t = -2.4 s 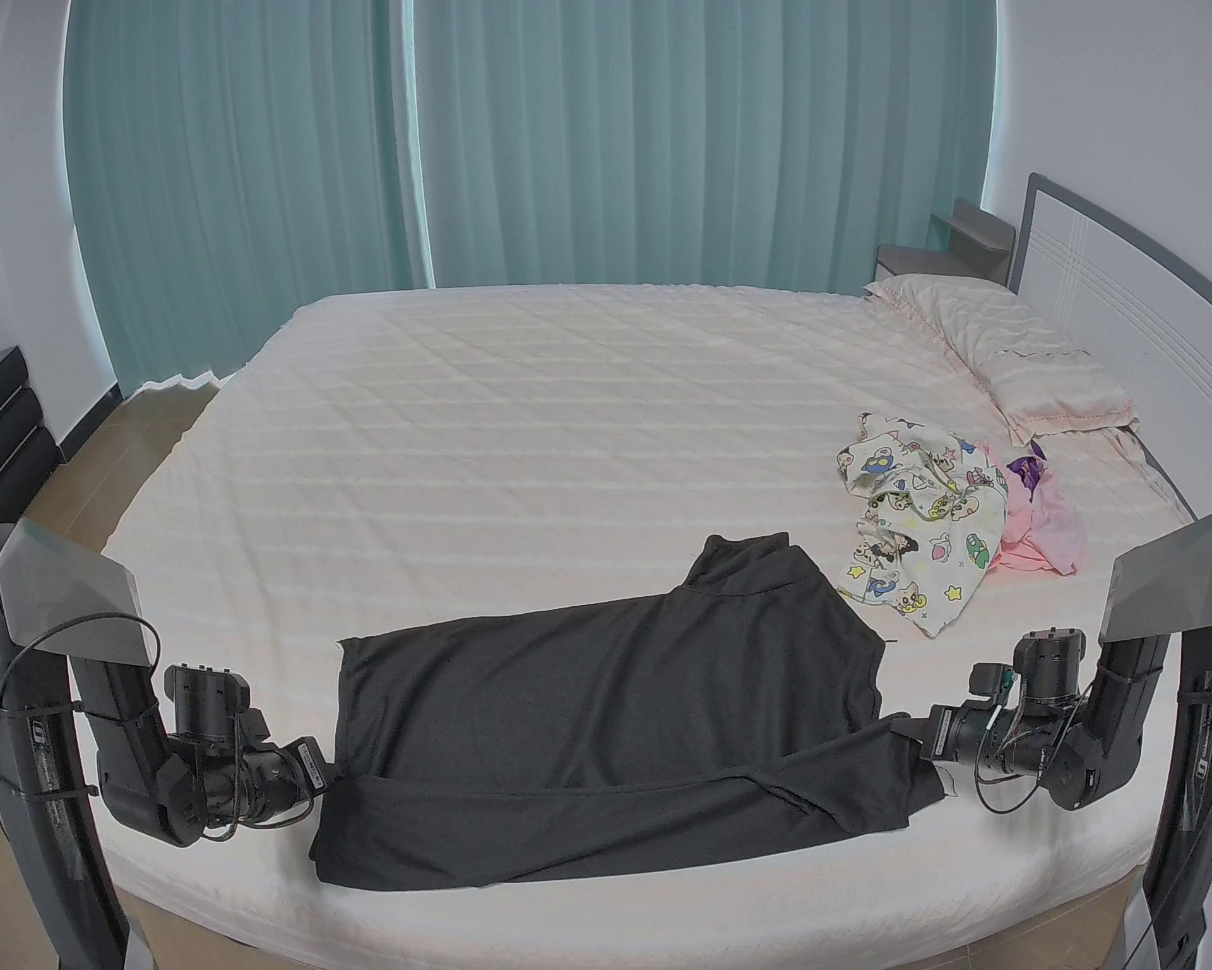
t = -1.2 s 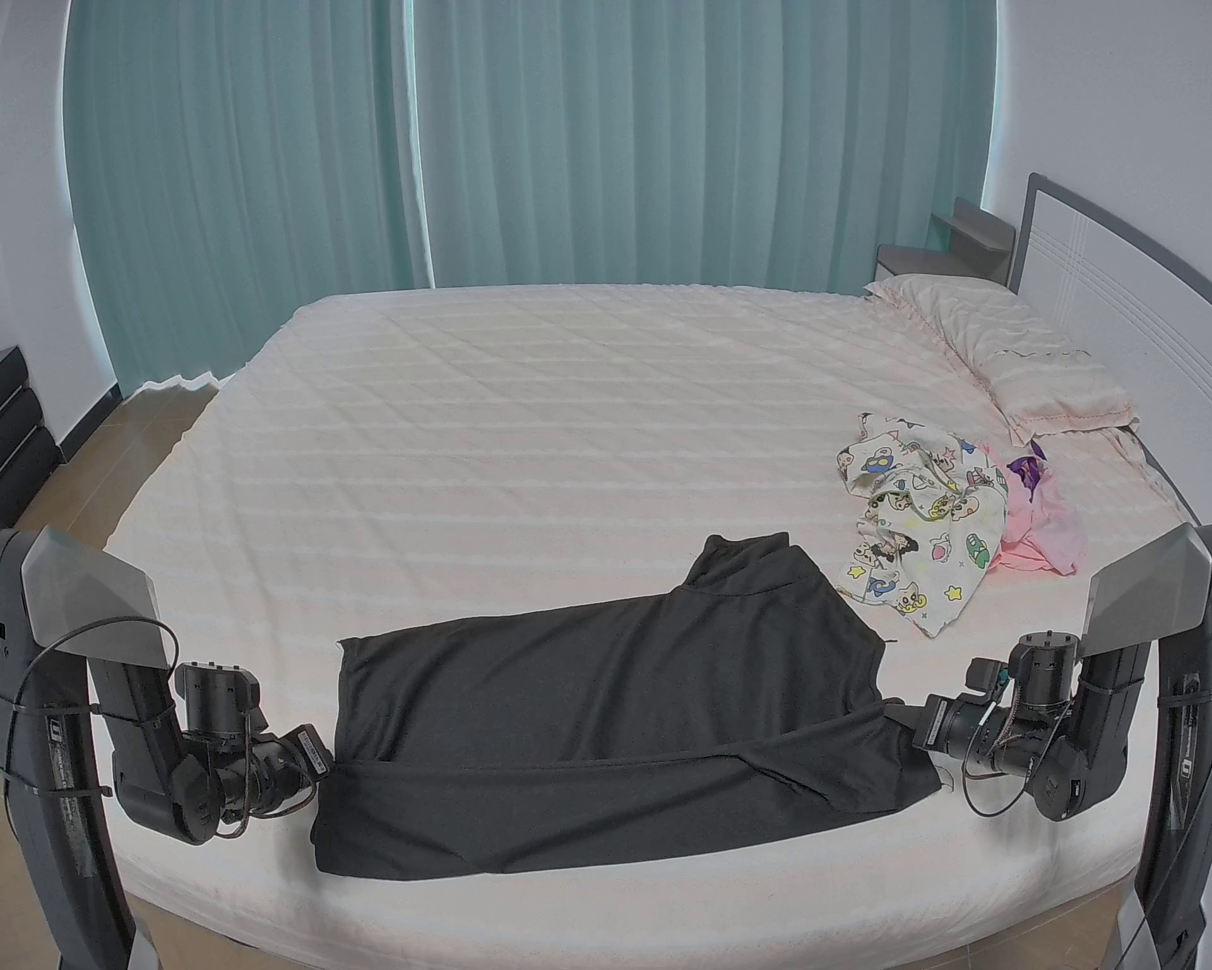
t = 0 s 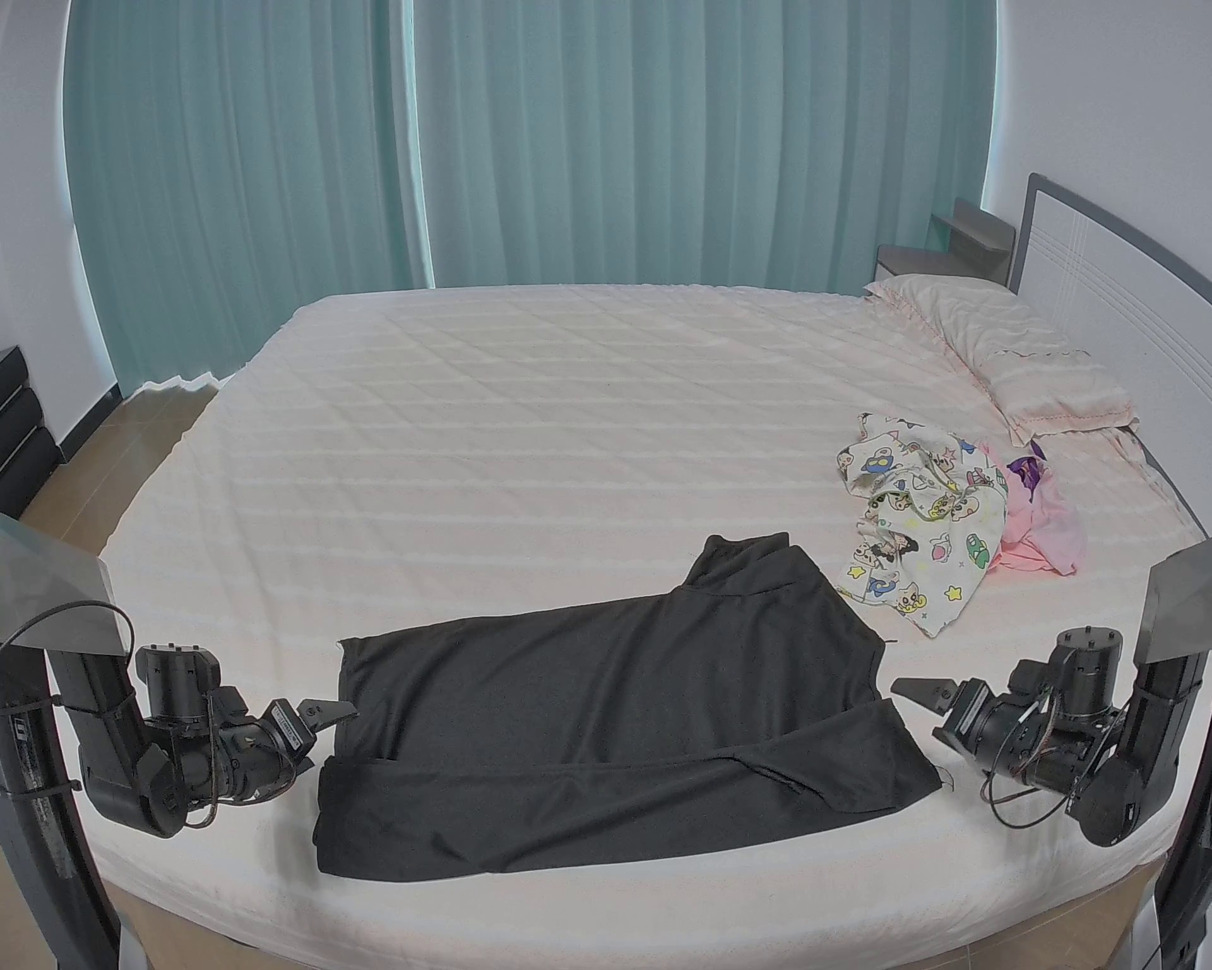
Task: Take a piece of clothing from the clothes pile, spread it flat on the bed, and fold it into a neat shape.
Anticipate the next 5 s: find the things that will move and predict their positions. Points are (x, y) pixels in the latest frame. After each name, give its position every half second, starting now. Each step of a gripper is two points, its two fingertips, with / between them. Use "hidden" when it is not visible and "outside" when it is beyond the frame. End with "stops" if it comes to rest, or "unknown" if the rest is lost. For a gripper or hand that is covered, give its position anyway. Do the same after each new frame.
robot's right gripper: (897, 683)/(936, 729) (853, 743)/(900, 788) (848, 752)/(898, 796) (850, 763)/(903, 802) (878, 789)/(881, 791) (857, 740)/(859, 742) (860, 715)/(862, 717) (896, 763)/(899, 764) (883, 782)/(934, 790) (849, 729)/(907, 752) (840, 724)/(893, 743)

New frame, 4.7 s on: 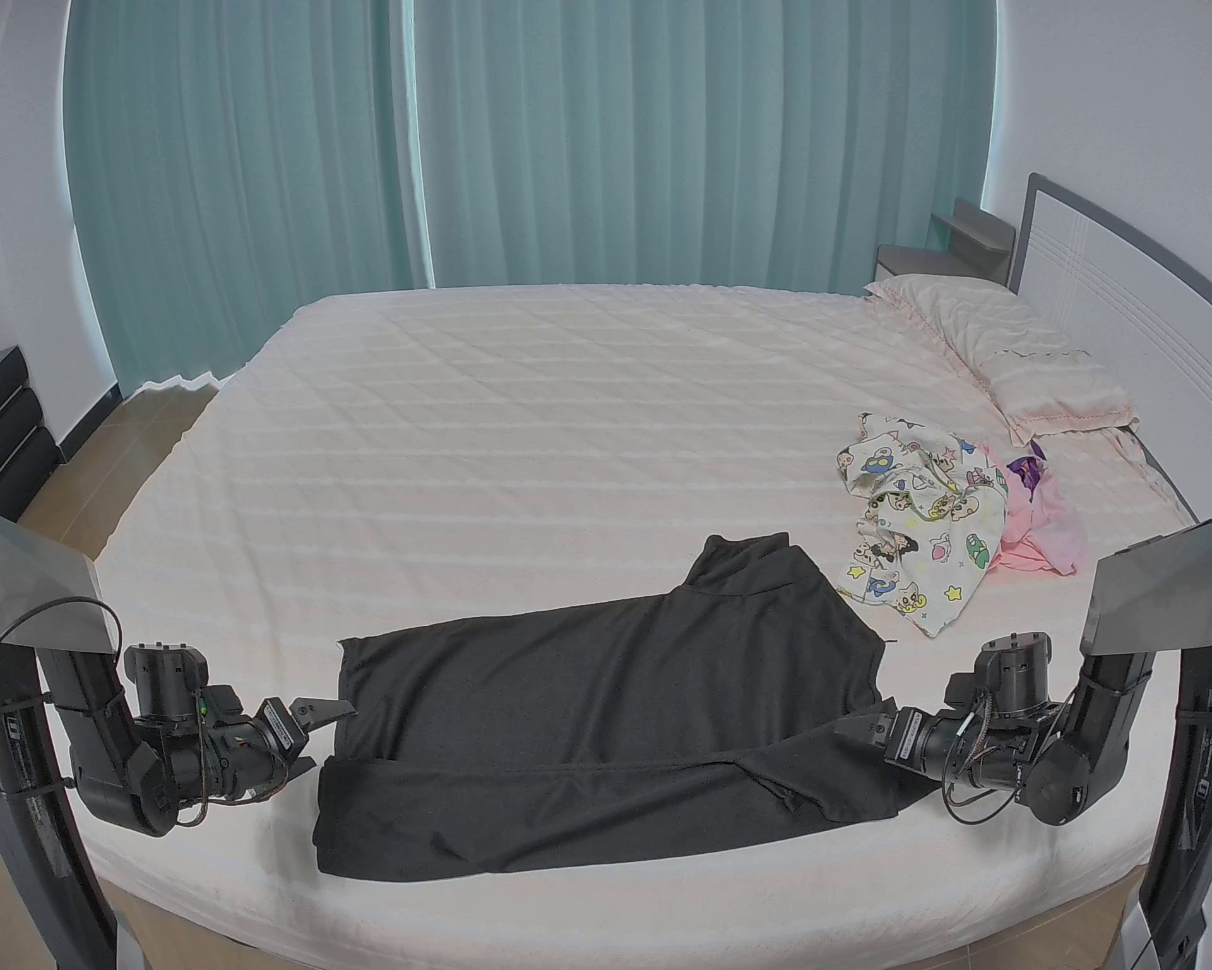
robot's right gripper: (840, 723)/(897, 746) (863, 724)/(877, 729) (880, 708)/(883, 709) (866, 670)/(917, 696) (820, 700)/(881, 731) (767, 775)/(835, 803) (740, 779)/(814, 796) (742, 782)/(817, 794) (786, 792)/(791, 792) (786, 805)/(795, 805) (744, 795)/(823, 798)

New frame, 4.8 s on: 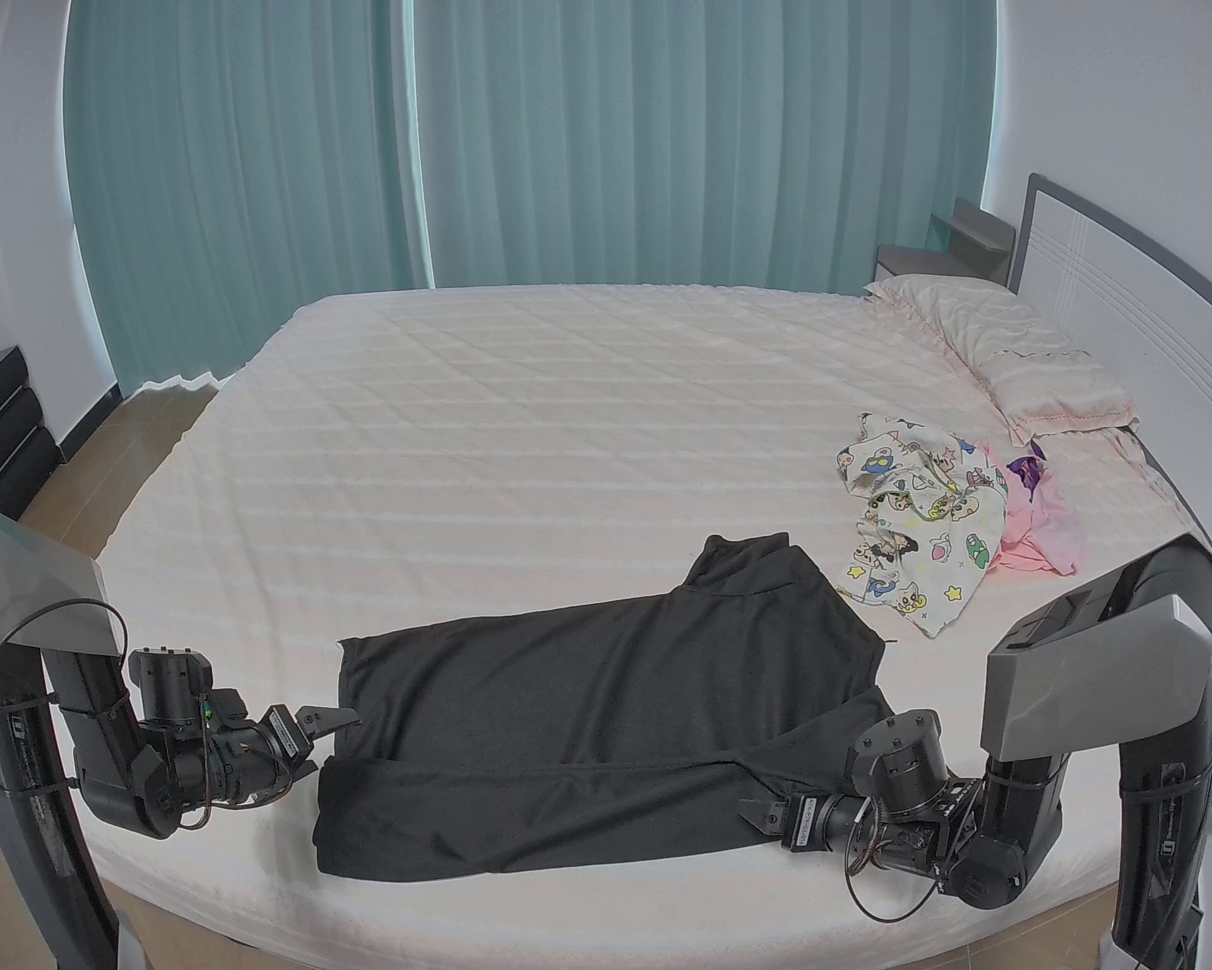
black T-shirt: (633, 722) (648, 723) (663, 724) (684, 729) stops
robot's right gripper: (746, 801)/(822, 802) (747, 790)/(825, 798) (760, 782)/(837, 796) (783, 788)/(861, 801) (792, 783)/(871, 788) (836, 790)/(841, 790) (846, 807)/(851, 807) (840, 823)/(870, 820) (845, 769)/(919, 772) (871, 706)/(937, 722) (909, 714)/(914, 715)

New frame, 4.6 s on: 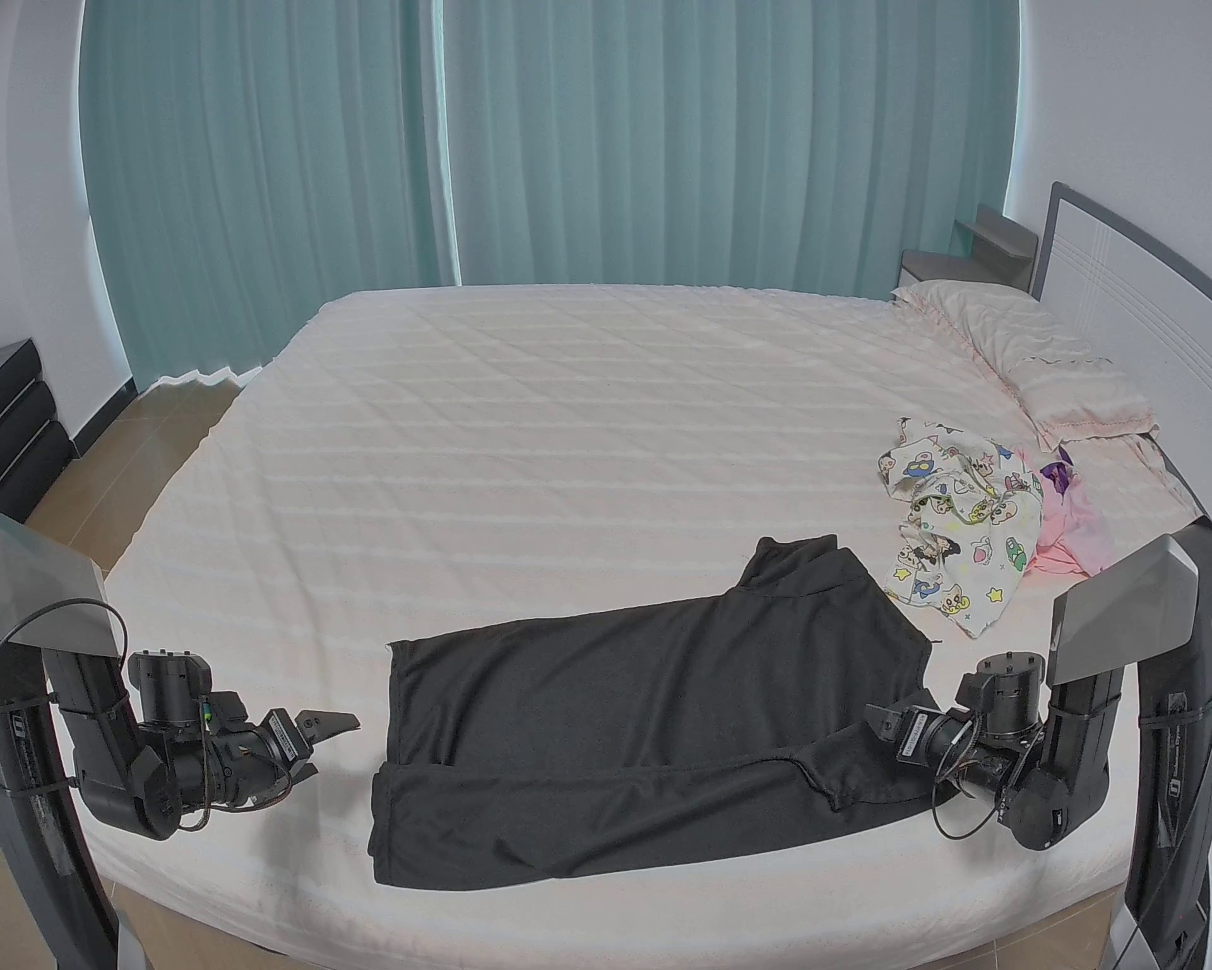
black T-shirt: (684, 729) (684, 729) (684, 729) (684, 729) (675, 719) (632, 686) (607, 686) (604, 716) (603, 743) stops
robot's left gripper: (314, 768)/(355, 721) (314, 768)/(355, 722) (314, 766)/(355, 720) (312, 764)/(354, 719) (313, 763)/(355, 718) (311, 756)/(353, 711) (302, 750)/(346, 705) (293, 739)/(336, 691) (291, 737)/(334, 688) (287, 688)/(336, 641) (297, 675)/(354, 640)
robot's right gripper: (871, 707)/(937, 723) (911, 714)/(914, 714) (901, 710)/(924, 714) (898, 684)/(961, 703) (900, 693)/(960, 716) (899, 694)/(961, 716) (893, 694)/(954, 718) (892, 695)/(953, 718) (887, 697)/(949, 720) (881, 705)/(944, 726) (878, 708)/(942, 727)

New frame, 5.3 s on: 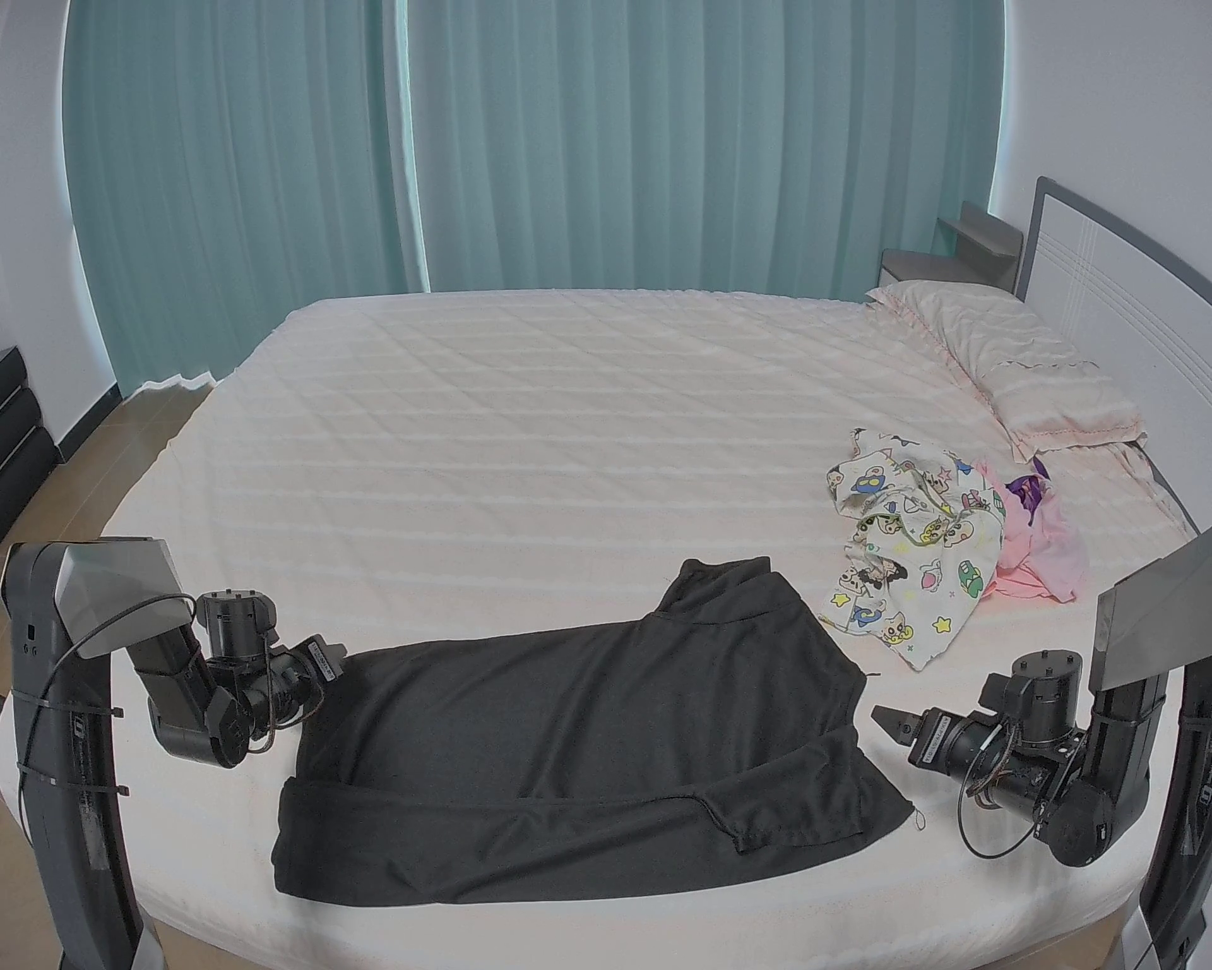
black T-shirt: (602, 750) (601, 749) (598, 745) (598, 745) (598, 745) (596, 742) (592, 739) stops
robot's left gripper: (312, 667)/(340, 650) (306, 650)/(309, 648) (301, 618)/(304, 616) (304, 619)/(306, 616) (304, 617)/(306, 614) (299, 612)/(302, 610) (278, 606)/(281, 603) (278, 612)/(281, 610) (280, 602)/(283, 600) (277, 596)/(279, 594) (272, 592)/(275, 590)
robot's right gripper: (878, 709)/(942, 728) (859, 680)/(922, 700) (801, 583)/(863, 605) (769, 594)/(829, 598) (760, 590)/(800, 591) (790, 587)/(793, 587) (809, 576)/(813, 576) (823, 584)/(827, 584) (845, 591)/(848, 592) (839, 574)/(842, 575) (837, 566)/(840, 567)

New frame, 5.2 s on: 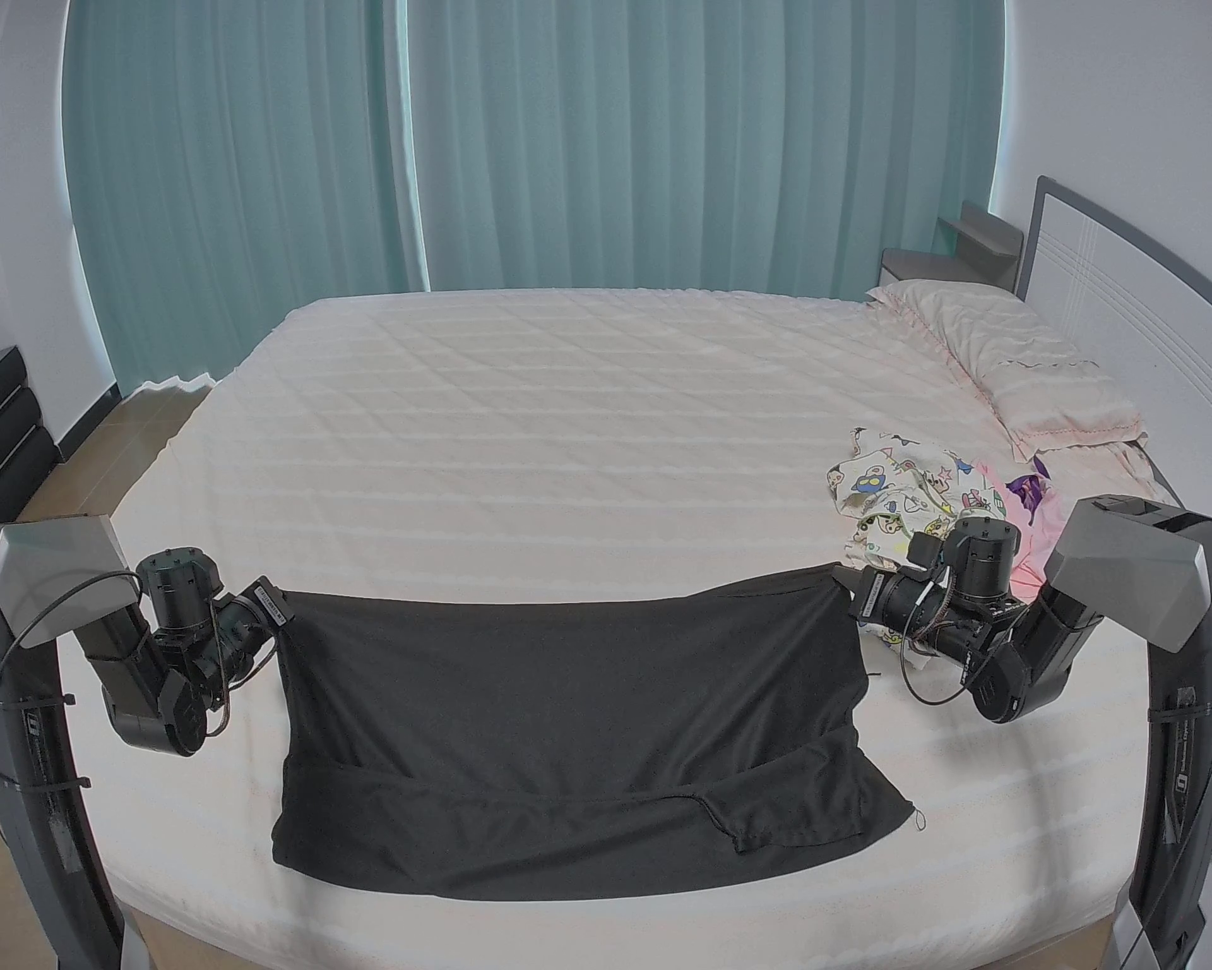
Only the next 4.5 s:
black T-shirt: (585, 731) (585, 741) (585, 767) (588, 784) stops
robot's left gripper: (272, 595)/(275, 593) (269, 618)/(273, 616) (257, 651)/(261, 649) (269, 732)/(272, 731) (261, 767)/(299, 757) (230, 771)/(287, 745) (269, 747)/(303, 689) (301, 757)/(339, 702) (305, 768)/(343, 714) (305, 770)/(344, 716)
robot's right gripper: (839, 569)/(842, 570) (853, 588)/(856, 589) (866, 637)/(869, 637) (867, 725)/(870, 724) (855, 755)/(876, 753) (860, 696)/(913, 703) (803, 686)/(855, 698) (774, 674)/(825, 692) (766, 673)/(817, 692) (799, 691)/(802, 692)

